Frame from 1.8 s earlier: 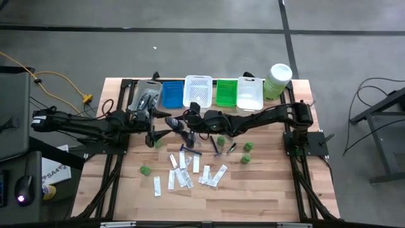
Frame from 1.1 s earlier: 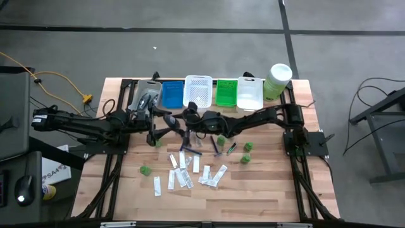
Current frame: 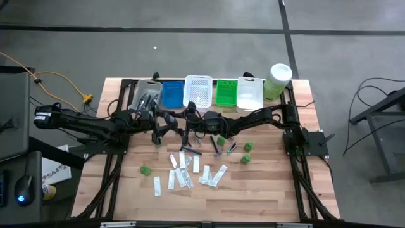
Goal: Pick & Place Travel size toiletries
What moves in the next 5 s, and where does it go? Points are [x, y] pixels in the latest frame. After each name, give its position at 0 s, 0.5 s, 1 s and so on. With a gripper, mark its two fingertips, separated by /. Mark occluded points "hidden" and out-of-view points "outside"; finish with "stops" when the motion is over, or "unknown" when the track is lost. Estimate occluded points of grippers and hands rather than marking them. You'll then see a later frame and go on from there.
dark grey toiletry tube: [170, 120] [170, 120] [170, 120] [157, 104] [150, 99] hidden hidden [152, 95] stops
robot's left gripper: [176, 115]/[177, 126] [176, 116]/[177, 124] [176, 114]/[177, 122] [161, 95]/[167, 100] [146, 88]/[153, 89] [147, 93]/[154, 94] [147, 92]/[157, 93] [150, 105]/[159, 109] [150, 121]/[158, 126] [151, 126]/[159, 132] [151, 131]/[160, 138]
robot's right gripper: [167, 125]/[170, 115] [168, 125]/[170, 116] [168, 129]/[171, 116] [178, 126]/[182, 113] [179, 125]/[183, 112] [180, 122]/[184, 109] [181, 124]/[185, 111] [187, 123]/[192, 111] [191, 125]/[195, 112] stops

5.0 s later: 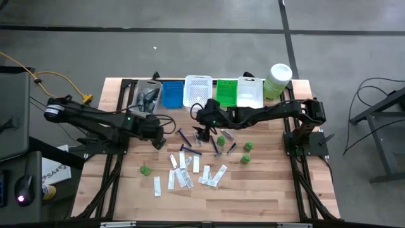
robot's left gripper: [151, 131]/[160, 138] [151, 136]/[160, 142] [152, 138]/[159, 144] [154, 140]/[157, 142] [157, 126]/[160, 128] [161, 93]/[163, 95] [165, 86]/[168, 87] [165, 86]/[168, 87] [165, 87]/[168, 87] [171, 84]/[175, 84] [174, 86]/[177, 86]
robot's right gripper: [194, 126]/[197, 114] [195, 127]/[199, 114] [195, 127]/[198, 114] [195, 127]/[198, 114] [198, 126]/[203, 113] [202, 128]/[208, 115] stops

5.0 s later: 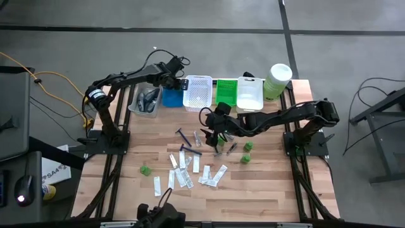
robot's left gripper: [174, 86]/[177, 86] [174, 86]/[179, 87] [176, 84]/[180, 85] [176, 84]/[180, 85] [174, 82]/[183, 84] [167, 85]/[176, 89] [150, 115]/[158, 120] [144, 144]/[152, 150] [139, 159]/[148, 165] [140, 165]/[148, 171] [140, 168]/[148, 173]
robot's right gripper: [201, 128]/[206, 115] [201, 128]/[206, 115] [201, 128]/[206, 115] [201, 128]/[206, 115] [202, 128]/[207, 116] [208, 130]/[213, 117] [211, 138]/[216, 125] [212, 141]/[216, 128] stops

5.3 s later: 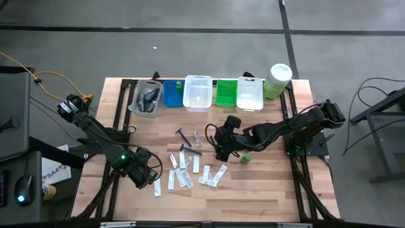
robot's left gripper: [142, 170]/[147, 173] [143, 170]/[146, 172] [144, 154]/[147, 157] [163, 117]/[166, 120] [166, 90]/[169, 92] [169, 86]/[172, 87] [169, 86]/[173, 87] [169, 86]/[172, 87] [169, 87]/[173, 88] [170, 88]/[173, 89] [172, 88]/[175, 89]

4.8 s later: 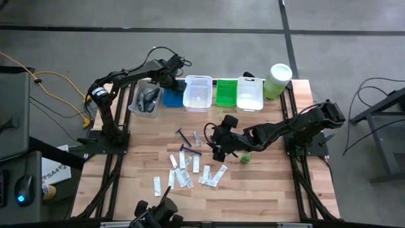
robot's left gripper: [171, 89]/[175, 90] [171, 89]/[176, 90] [173, 85]/[177, 87] [173, 84]/[177, 86] [173, 86]/[178, 89] [166, 107]/[170, 111] [160, 123]/[163, 127] [170, 130]/[172, 136] [166, 126]/[168, 132] stops
robot's right gripper: [207, 142]/[212, 128] [207, 142]/[212, 129] [207, 142]/[212, 129] [207, 142]/[212, 129] [209, 144]/[214, 131] [218, 144]/[225, 131] [228, 145]/[238, 136] [231, 145]/[242, 136] [225, 143]/[233, 133] [224, 147]/[230, 136] [221, 144]/[227, 134]

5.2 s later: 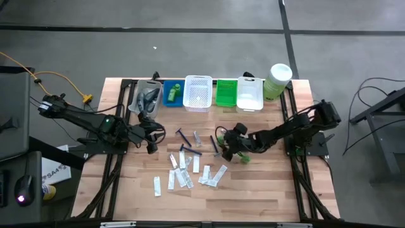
small green bottle: [221, 141] [220, 140] [217, 139] [212, 138] [205, 139] [199, 140] [193, 142] [190, 143] [188, 140] [182, 127] [173, 107]
robot's left gripper: [164, 127]/[166, 133] [164, 128]/[165, 134] [163, 128]/[165, 133] [168, 124]/[169, 130] [186, 128]/[188, 141] [197, 132]/[198, 146] [197, 133]/[198, 146] [196, 137]/[196, 145] [194, 140]/[195, 145] [182, 120]/[184, 124] [175, 98]/[178, 101]
robot's right gripper: [219, 145]/[225, 135] [217, 145]/[222, 137] [217, 145]/[218, 143] [205, 139]/[206, 137] [199, 139]/[199, 137] [196, 143]/[196, 141] [187, 146]/[187, 143] [187, 146]/[187, 143] [188, 148]/[188, 140] [202, 140]/[207, 128] [204, 141]/[208, 129]

